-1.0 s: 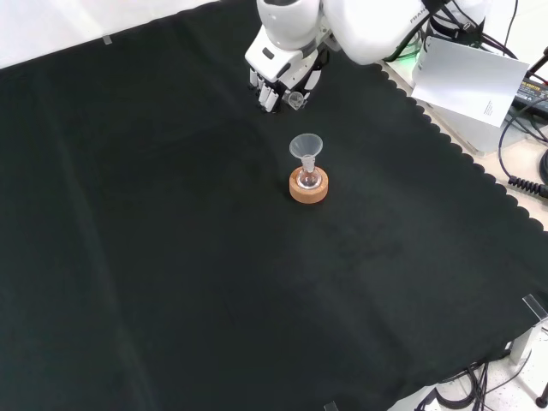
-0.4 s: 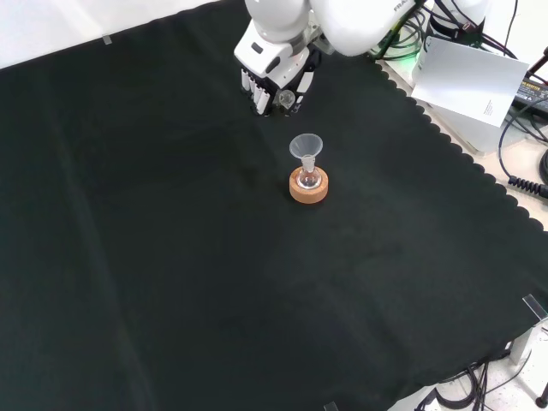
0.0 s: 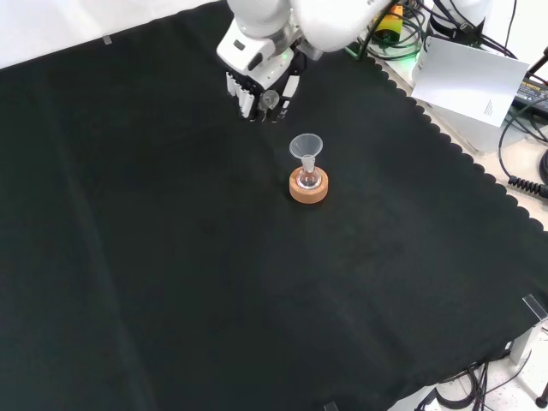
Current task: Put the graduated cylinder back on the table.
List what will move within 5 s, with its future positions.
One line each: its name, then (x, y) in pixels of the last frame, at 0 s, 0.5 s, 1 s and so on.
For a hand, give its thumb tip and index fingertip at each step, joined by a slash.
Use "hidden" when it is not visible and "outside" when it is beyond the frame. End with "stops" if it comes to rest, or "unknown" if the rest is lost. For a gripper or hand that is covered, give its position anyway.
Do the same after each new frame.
clear graduated cylinder: (264, 104) (234, 116) (204, 137) (195, 153) (191, 162) (190, 166) (189, 166) (189, 165) (189, 162) (187, 162) (184, 165)
five-fingered robot hand: (275, 118)/(256, 117) (244, 131)/(224, 129) (215, 152)/(194, 150) (207, 167)/(184, 166) (203, 174)/(181, 174) (201, 179)/(179, 178) (199, 180)/(179, 179) (199, 178)/(179, 176) (198, 175)/(178, 173) (196, 170)/(177, 169) (195, 161)/(170, 160)

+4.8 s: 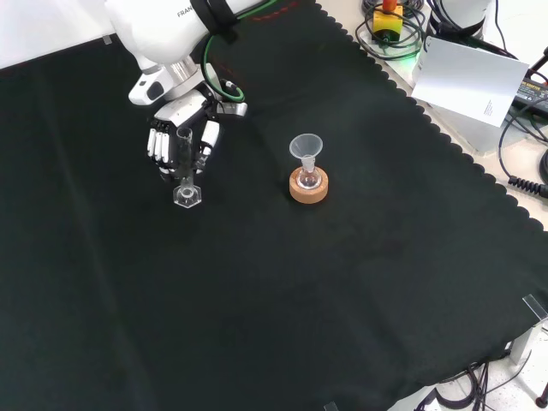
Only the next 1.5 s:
five-fingered robot hand: (195, 170)/(176, 170) (194, 146)/(163, 145) (192, 122)/(150, 119) (190, 98)/(137, 93)

